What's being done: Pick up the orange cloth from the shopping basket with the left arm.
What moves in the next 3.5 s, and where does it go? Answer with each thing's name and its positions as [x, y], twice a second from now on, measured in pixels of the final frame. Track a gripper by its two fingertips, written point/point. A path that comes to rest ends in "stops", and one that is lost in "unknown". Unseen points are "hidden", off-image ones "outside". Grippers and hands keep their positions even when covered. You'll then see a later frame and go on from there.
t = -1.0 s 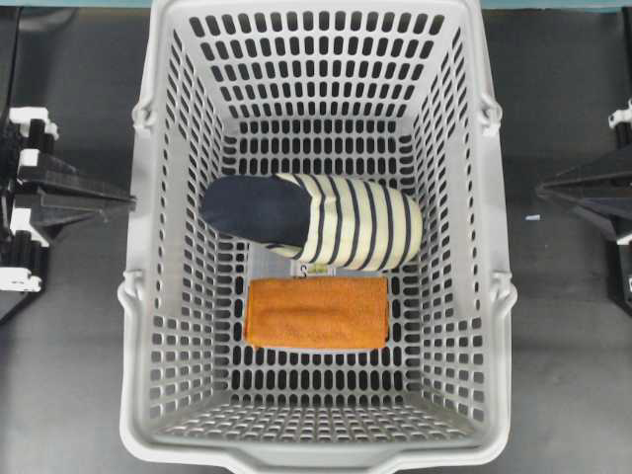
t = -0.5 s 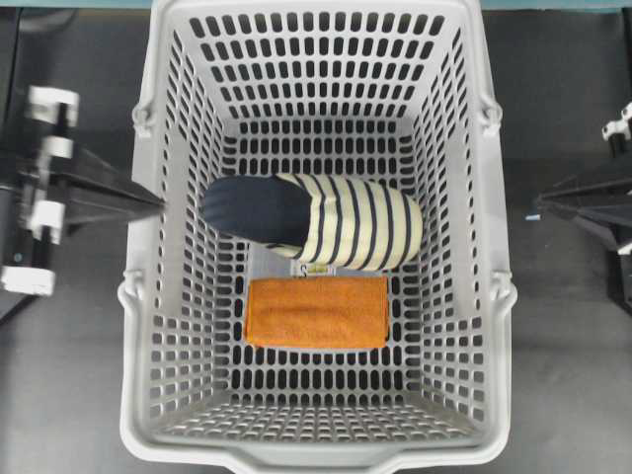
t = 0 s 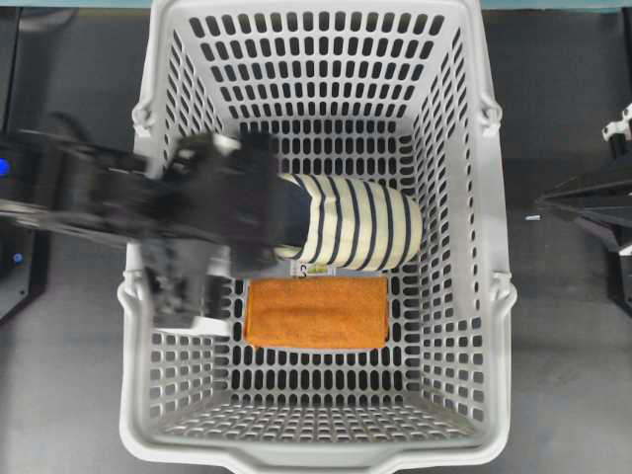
orange cloth: [316, 312] [316, 312] [316, 312] [316, 312] [319, 301] [322, 290] [313, 271] [313, 263]
robot's left gripper: [294, 256]/[294, 264] [342, 261]/[334, 328] [340, 279]/[333, 354] [333, 284]/[326, 353] [332, 303]/[331, 321] [352, 270]/[350, 292] [341, 246]/[340, 272] [338, 242]/[337, 267]

